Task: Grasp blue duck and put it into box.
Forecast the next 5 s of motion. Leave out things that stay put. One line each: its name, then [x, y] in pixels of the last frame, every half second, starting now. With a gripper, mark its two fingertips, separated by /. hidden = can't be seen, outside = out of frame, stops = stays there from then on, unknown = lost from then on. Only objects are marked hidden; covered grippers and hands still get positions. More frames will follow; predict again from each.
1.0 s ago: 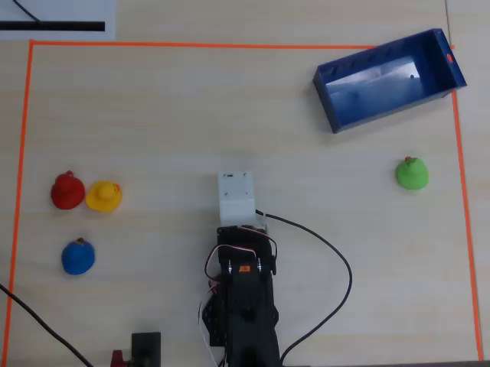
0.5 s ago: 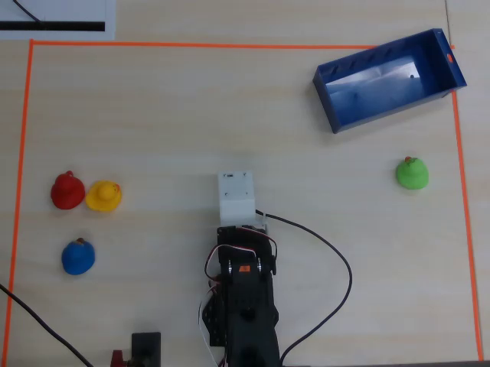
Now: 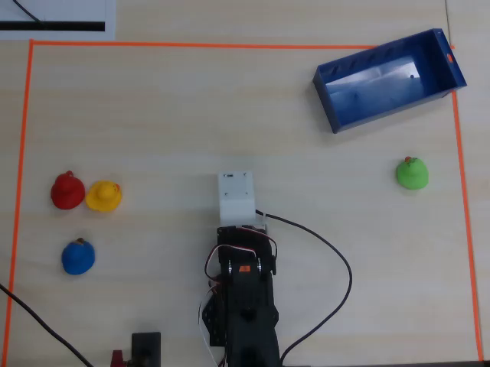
gripper: [242, 230]/[240, 230] [242, 230]/[240, 230] [242, 230]/[240, 230] [230, 228]/[230, 228] [97, 247]/[71, 261] [78, 232]/[47, 246] [99, 242]/[69, 254] [94, 251]/[65, 264] [93, 240]/[88, 243] [98, 240]/[93, 242] [161, 123]/[156, 123]

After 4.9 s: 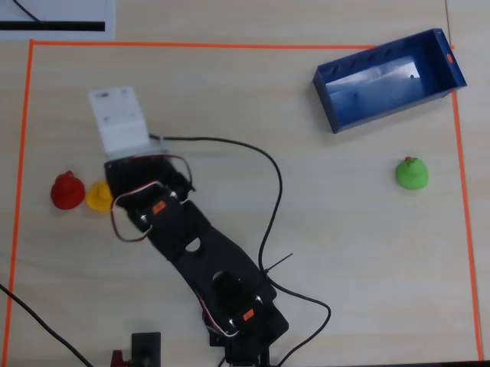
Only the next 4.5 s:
gripper: [131, 153]/[126, 154] [291, 81]/[287, 79] [340, 53]/[336, 50] [388, 72]/[385, 70] [387, 70]/[374, 61] [381, 52]/[381, 52] [247, 143]/[247, 143] [238, 220]/[238, 220] [239, 230]/[239, 230] [239, 230]/[239, 230]

